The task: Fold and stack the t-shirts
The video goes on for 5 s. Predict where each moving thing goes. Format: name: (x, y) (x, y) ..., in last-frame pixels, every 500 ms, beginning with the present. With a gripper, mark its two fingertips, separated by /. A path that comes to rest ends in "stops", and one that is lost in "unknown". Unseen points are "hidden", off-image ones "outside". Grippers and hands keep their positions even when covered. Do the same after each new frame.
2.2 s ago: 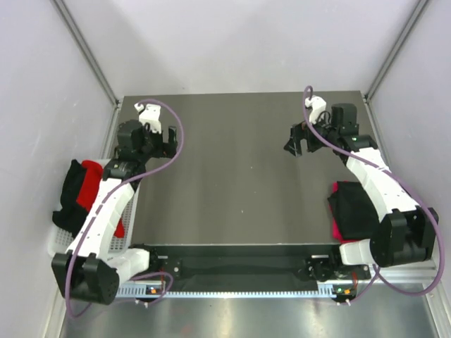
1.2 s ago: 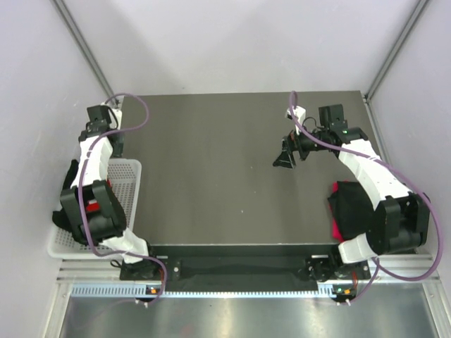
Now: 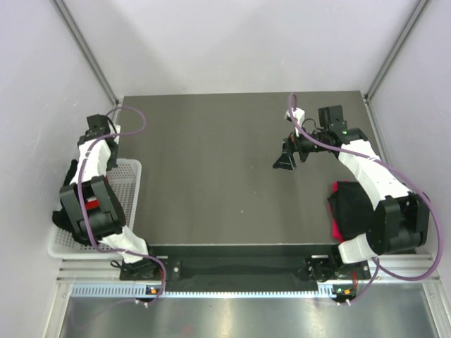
red t-shirt: (99, 197) (148, 132) (197, 124) (217, 157) (220, 154) (218, 154) (218, 154) (218, 154) (219, 151) (223, 145) (231, 142)
robot's left gripper: (105, 171)/(105, 171) (117, 66)/(117, 66) (194, 95)/(194, 95) (221, 122)/(221, 122) (230, 100)/(239, 106) (168, 114)/(183, 120) (157, 131)/(171, 135) (157, 132)/(170, 136) (154, 138)/(168, 141) (161, 142)/(173, 147) (176, 132)/(185, 136)
robot's right gripper: (273, 166)/(282, 152) (276, 162)/(287, 146) (280, 160)/(290, 142) (269, 195)/(270, 171) (256, 222)/(249, 200) (245, 224)/(239, 210) (238, 220)/(233, 209) (235, 214)/(232, 207) (239, 208)/(239, 208) (266, 122)/(266, 122) (288, 110)/(288, 110)

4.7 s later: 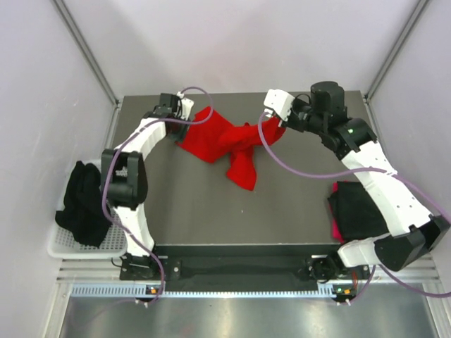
red t-shirt: (230, 142) (231, 142) (232, 143) (236, 144) (244, 146) (253, 168) (244, 188) stops
robot's left gripper: (171, 137)/(181, 141) (175, 134)/(183, 138) (172, 142)/(176, 143) (180, 146)/(180, 146) (173, 128)/(173, 128) (155, 124)/(155, 124) (175, 144)/(175, 144) (173, 145)/(179, 146) (169, 163)/(176, 165) stops
robot's right gripper: (285, 111)/(285, 111) (286, 111)/(286, 111) (288, 113)/(288, 113) (294, 117)/(294, 117) (331, 107)/(331, 107) (367, 122)/(367, 122) (317, 128)/(317, 128) (309, 135)/(309, 135) (306, 137)/(306, 137) (306, 141)/(306, 141) (305, 144)/(305, 144)

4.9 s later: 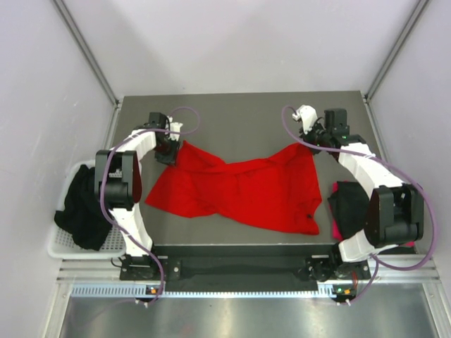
red t-shirt: (242, 189) (242, 189) (253, 171) (257, 168) (272, 197) (262, 197) (246, 195) (235, 193) (239, 176) (248, 154) (267, 151)
robot's left gripper: (172, 165)/(175, 166) (171, 160)/(171, 160) (147, 126)/(147, 126) (124, 126)/(124, 126) (87, 130)/(87, 130) (110, 115)/(110, 115) (146, 134)/(146, 134) (159, 131)/(159, 131) (162, 127)/(162, 127) (145, 89)/(145, 89) (119, 113)/(119, 113)
robot's right gripper: (305, 144)/(305, 144) (310, 138)/(310, 138) (354, 105)/(354, 105) (427, 129)/(427, 129) outside (410, 103)/(410, 103) (341, 119)/(341, 119) (319, 116)/(319, 116) (310, 98)/(310, 98) (339, 74)/(339, 74) (404, 116)/(404, 116)

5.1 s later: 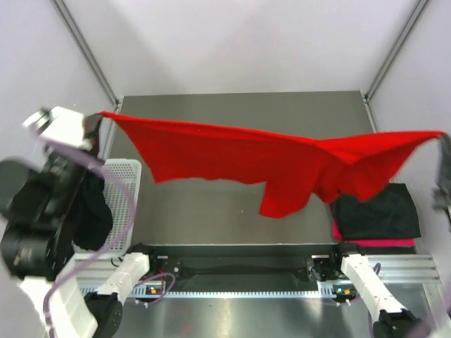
red t-shirt: (276, 161) (265, 203) (243, 202) (240, 190) (237, 174) (237, 172) (237, 170) (237, 170) (237, 170) (237, 171) (236, 179)
robot's left gripper: (100, 112)/(100, 112) (107, 109)/(107, 109) (160, 153)/(160, 153) (162, 144)/(162, 144) (159, 123)/(159, 123) (161, 122)/(161, 122) (166, 116)/(166, 116) (170, 120)/(170, 120) (165, 122)/(165, 122) (162, 124)/(162, 124) (159, 131)/(159, 131)
robot's right gripper: (447, 130)/(447, 130) (423, 101)/(423, 101) (321, 144)/(321, 144) (309, 119)/(309, 119) (307, 99)/(307, 99) (306, 110)/(306, 110) (305, 107)/(305, 107) (301, 104)/(301, 104) (302, 114)/(302, 114) (308, 112)/(308, 112) (311, 130)/(311, 130)

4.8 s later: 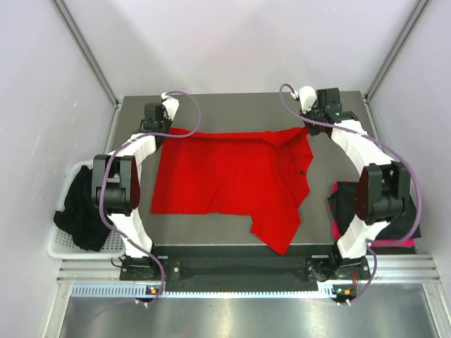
robot's left gripper: (160, 130)/(160, 130) (158, 136)/(158, 136) (159, 149)/(159, 149) (150, 133)/(159, 136) (163, 145)/(167, 146) (165, 139)/(169, 140) (166, 137)/(169, 138) stops
robot's right gripper: (310, 128)/(310, 128) (311, 136)/(311, 136) (308, 153)/(308, 153) (308, 145)/(311, 142) (307, 149)/(310, 147) (309, 150)/(312, 148) (313, 146)/(315, 145) (315, 144)/(317, 143) (308, 135)/(311, 133) (303, 136)/(306, 135) (302, 141)/(305, 141)

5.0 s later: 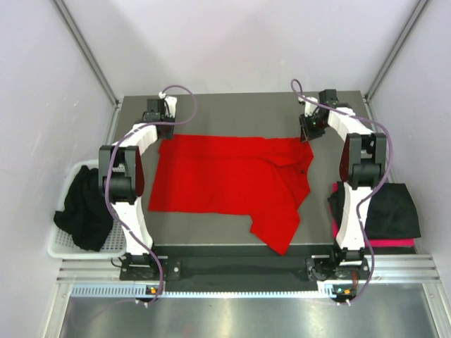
red t-shirt: (236, 180) (237, 180) (239, 179) (239, 178) (239, 175) (240, 168) stops
robot's left gripper: (167, 135)/(171, 135) (168, 141)/(170, 141) (165, 135)/(172, 137) (169, 132)/(171, 133) (169, 132)/(169, 132) (165, 127)/(165, 127) (162, 113)/(167, 114) (177, 148)/(180, 149) (173, 158)/(176, 159) stops
robot's right gripper: (302, 142)/(304, 141) (307, 140)/(307, 140) (306, 137)/(306, 137) (306, 137)/(306, 137) (306, 133)/(306, 133) (304, 124)/(305, 124) (312, 117)/(317, 116) (293, 137)/(296, 134) (278, 144)/(281, 141) (274, 150)/(277, 147) (267, 152)/(268, 149)

